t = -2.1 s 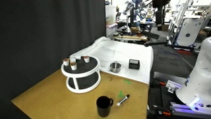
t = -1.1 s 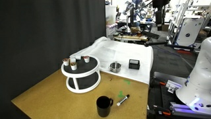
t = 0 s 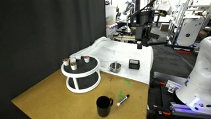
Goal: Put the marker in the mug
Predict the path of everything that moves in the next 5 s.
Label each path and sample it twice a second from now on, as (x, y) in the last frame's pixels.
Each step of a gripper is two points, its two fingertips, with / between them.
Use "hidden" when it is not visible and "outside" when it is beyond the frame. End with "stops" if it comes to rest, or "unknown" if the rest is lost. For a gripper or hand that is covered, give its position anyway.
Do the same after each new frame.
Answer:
gripper: (144, 46)/(140, 48) (134, 64)/(125, 68) (130, 73)/(117, 75) (134, 82)/(120, 81) (135, 83)/(121, 82) (129, 86)/(116, 82) (129, 90)/(118, 83) (134, 98)/(124, 91) (125, 96)/(117, 88) (127, 94)/(118, 87) (130, 99)/(120, 92)

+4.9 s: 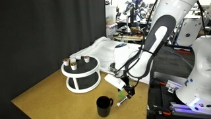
white marker with black cap: (123, 100) (123, 100) (123, 100) (123, 100) (122, 99) (119, 94) (116, 89) (113, 85) (111, 89) (109, 93) (107, 99)
gripper: (129, 97)/(119, 91) (131, 100)/(121, 95) (128, 103)/(119, 96) (124, 102)/(117, 96) (121, 101)/(119, 99) (120, 98)/(118, 97) (118, 88)/(116, 86) (112, 86)/(110, 84) (115, 89)/(112, 88) (112, 96)/(108, 95) (109, 101)/(106, 101)

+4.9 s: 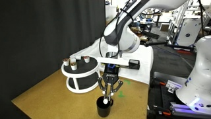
white marker with black cap: (107, 98) (108, 103) (108, 104) (105, 100) (102, 97) (100, 94) (101, 97) (102, 100) (102, 104) stops
gripper: (109, 100)/(106, 99) (110, 105)/(106, 104) (110, 107)/(106, 106) (110, 107)/(106, 106) (102, 100)/(98, 99) (100, 99)/(97, 97) (100, 102)/(98, 100) (103, 104)/(100, 102) (104, 104)/(95, 98) (101, 98)/(89, 89) (100, 92)/(87, 83)

